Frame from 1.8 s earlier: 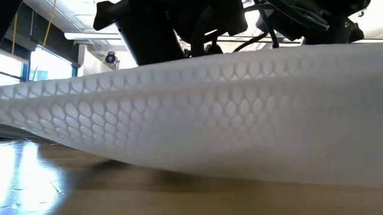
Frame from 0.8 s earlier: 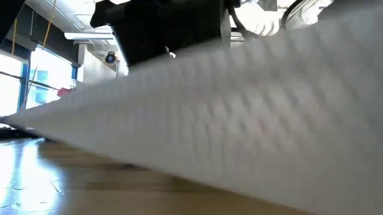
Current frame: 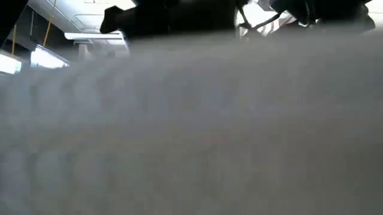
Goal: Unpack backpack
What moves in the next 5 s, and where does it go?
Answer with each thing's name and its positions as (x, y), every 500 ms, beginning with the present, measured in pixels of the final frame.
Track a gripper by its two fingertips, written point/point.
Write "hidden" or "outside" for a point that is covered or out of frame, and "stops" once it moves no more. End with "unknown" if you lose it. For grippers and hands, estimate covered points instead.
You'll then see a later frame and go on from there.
white mesh zipper pouch with blue trim: (200, 131) (205, 151) (209, 170) (211, 169) (214, 169) (213, 169) (210, 170) (209, 170) (210, 170) (216, 162) (236, 137)
pink eraser: hidden hidden hidden hidden (347, 118) (302, 116) (229, 113) (224, 130) (229, 133) hidden hidden
robot's left gripper: (190, 138)/(190, 138) (164, 143)/(164, 143) (164, 143)/(164, 143) (164, 144)/(164, 144) (164, 144)/(164, 144) (154, 139)/(154, 139) (144, 107)/(144, 107) (146, 110)/(146, 110) (151, 102)/(151, 102) (190, 146)/(190, 146) (194, 131)/(194, 131)
robot's right gripper: (312, 143)/(285, 140) (356, 143)/(301, 137) (340, 135)/(304, 135) (319, 153)/(295, 148) (332, 153)/(318, 148) (301, 107)/(296, 105) (214, 113)/(219, 113) (213, 107)/(223, 105) (316, 129)/(282, 125) (312, 145)/(280, 139) (304, 111)/(255, 110)

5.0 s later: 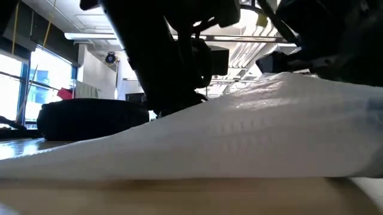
white mesh zipper pouch with blue trim: (236, 137) (238, 138) (239, 139) (235, 144) (233, 141) (234, 138) (237, 141) (237, 146) (233, 152) (232, 152) (231, 150)
robot's left gripper: (194, 131)/(194, 131) (180, 130)/(180, 130) (175, 129)/(175, 129) (175, 129)/(175, 129) (176, 129)/(176, 129) (179, 139)/(179, 139) (178, 141)/(178, 141) (171, 142)/(171, 142) stops
robot's right gripper: (304, 111)/(255, 110) (359, 145)/(293, 145) (346, 127)/(277, 118) (329, 154)/(257, 137) (376, 171)/(283, 158) (324, 152)/(238, 130) (319, 203)/(223, 180) (297, 168)/(253, 161) (321, 141)/(280, 138) outside/(340, 155) outside

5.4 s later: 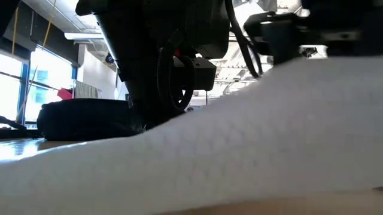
white mesh zipper pouch with blue trim: (233, 145) (233, 142) (230, 163) (230, 163) (235, 154) (235, 146) (233, 145) (233, 148) (232, 142) (223, 145) (219, 130)
robot's left gripper: (169, 143)/(169, 143) (169, 143)/(169, 143) (169, 144)/(169, 144) (163, 142)/(163, 142) (165, 142)/(165, 142) (166, 142)/(166, 142) (166, 143)/(166, 143) (158, 142)/(158, 142) (150, 138)/(150, 138) (155, 117)/(155, 117) (155, 117)/(155, 117)
robot's right gripper: (310, 115)/(267, 104) (281, 162)/(275, 160) outside (359, 142)/(359, 142) (304, 122)/(281, 113) (304, 151)/(249, 124) (316, 161)/(254, 148) (323, 162)/(284, 157) (299, 71)/(268, 88) outside/(287, 104) (346, 128)/(273, 121)

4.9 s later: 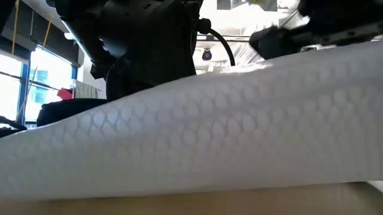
white mesh zipper pouch with blue trim: (218, 131) (220, 124) (220, 116) (218, 109) (217, 121) (214, 155) (211, 170) (208, 171) (205, 171) (203, 171) (208, 171)
flat eraser with blue end: hidden hidden hidden hidden hidden (294, 84) (251, 97) hidden hidden hidden hidden
robot's left gripper: (156, 117)/(156, 117) (156, 117)/(156, 117) (157, 118)/(157, 118) (157, 118)/(157, 118) (157, 119)/(157, 119) (149, 120)/(149, 120) (151, 120)/(151, 120) (152, 120)/(152, 120) (153, 116)/(153, 116) (155, 85)/(155, 85) (42, 122)/(42, 122)
robot's right gripper: (353, 118)/(276, 112) (328, 138)/(255, 129) (300, 186)/(241, 161) (295, 204)/(242, 179) (360, 174)/(288, 156) outside/(341, 93) (227, 96)/(229, 98) (207, 120)/(216, 121) (274, 83)/(256, 93) outside/(338, 127) outside/(343, 167)

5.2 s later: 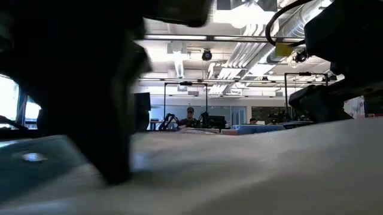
white mesh zipper pouch with blue trim: (209, 170) (204, 155) (204, 149) (206, 149) (206, 142) (206, 131) (233, 117) (257, 117) (247, 117) (238, 113) (232, 110)
small translucent plastic packet: hidden hidden hidden hidden hidden hidden (302, 150) (315, 149) (314, 146) (294, 143) (289, 142)
robot's left gripper: (131, 158)/(131, 158) (212, 109)/(212, 109) (211, 82)/(212, 83) (220, 102)/(224, 128) (171, 112)/(173, 135) (127, 103)/(128, 110) (184, 1)/(184, 1) (196, 61)/(196, 61) (206, 68)/(206, 68) (226, 63)/(226, 63) (224, 65)/(224, 65)
robot's right gripper: outside/(336, 165) outside/(320, 158) outside/(290, 117) outside/(292, 119) outside/(293, 122) outside/(293, 122) outside/(297, 118) outside/(335, 93) (303, 135)/(279, 125) (283, 141)/(271, 131) (269, 162)/(261, 154)

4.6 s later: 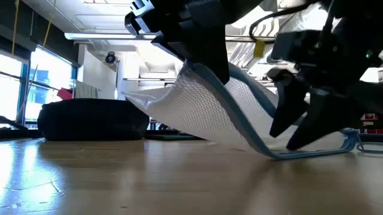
white mesh zipper pouch with blue trim: (236, 112) (231, 110) (238, 113) (254, 118) (250, 118) (245, 118) (245, 119) stops
small translucent plastic packet: (290, 142) (288, 142) (306, 145) (335, 150) (334, 152) (333, 151) (335, 93) (264, 36) hidden hidden hidden
robot's left gripper: (226, 63)/(226, 63) (224, 65)/(224, 65) (203, 71)/(203, 71) (190, 74)/(190, 74) (190, 74)/(190, 74) (188, 77)/(188, 77) (187, 78)/(187, 78) (185, 81)/(185, 81) (189, 81)/(189, 81) stops
robot's right gripper: (285, 150)/(271, 138) (268, 162)/(264, 159) (317, 133)/(317, 133) outside (375, 136)/(339, 130) (346, 174)/(292, 157) (378, 123)/(370, 123) (251, 34)/(251, 34) (202, 100)/(203, 100) (189, 84)/(194, 86) (276, 43)/(263, 53)

